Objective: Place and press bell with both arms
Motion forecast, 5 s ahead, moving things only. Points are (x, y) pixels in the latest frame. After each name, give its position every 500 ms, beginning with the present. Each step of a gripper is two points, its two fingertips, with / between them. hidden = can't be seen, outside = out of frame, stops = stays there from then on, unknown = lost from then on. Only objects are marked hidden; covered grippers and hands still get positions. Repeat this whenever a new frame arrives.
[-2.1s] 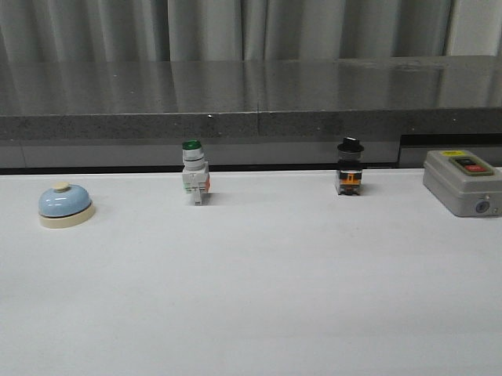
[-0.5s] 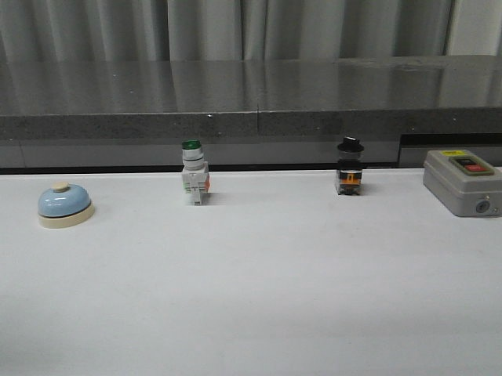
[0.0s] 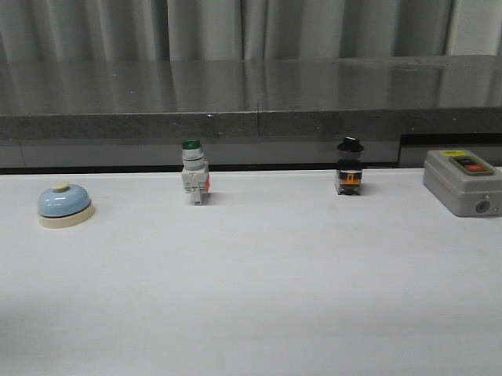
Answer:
blue bell with cream base: (66, 206) (66, 206) (66, 206) (66, 206) (67, 206) (73, 192) (115, 142) (235, 175) (269, 232) (274, 245) (273, 246)
robot's left gripper: outside outside/(15, 70) (23, 137)/(76, 135) (43, 188)/(93, 187) (50, 210)/(98, 210) (55, 208)/(89, 208) (97, 131)/(132, 133) (238, 180)/(275, 190) (267, 234)/(303, 248) (262, 245)/(303, 262) (261, 202)/(309, 218)

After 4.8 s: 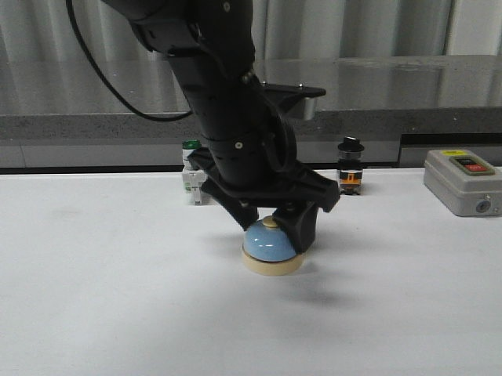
robot's left gripper: (260, 233)/(304, 251) (253, 109)/(306, 116) outside outside outside outside outside outside outside stops

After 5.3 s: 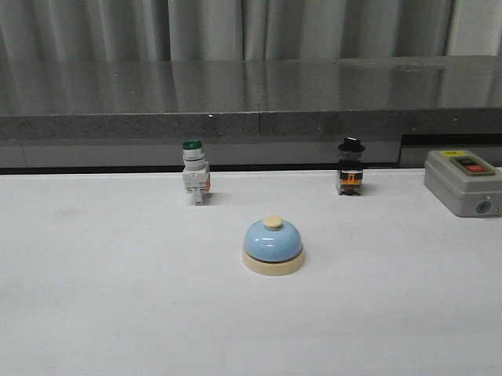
robot's right gripper: outside outside outside (324, 165)/(324, 165) (276, 195)/(276, 195) (274, 226)/(274, 226) (283, 145)/(283, 145) (466, 3)/(466, 3) outside outside outside

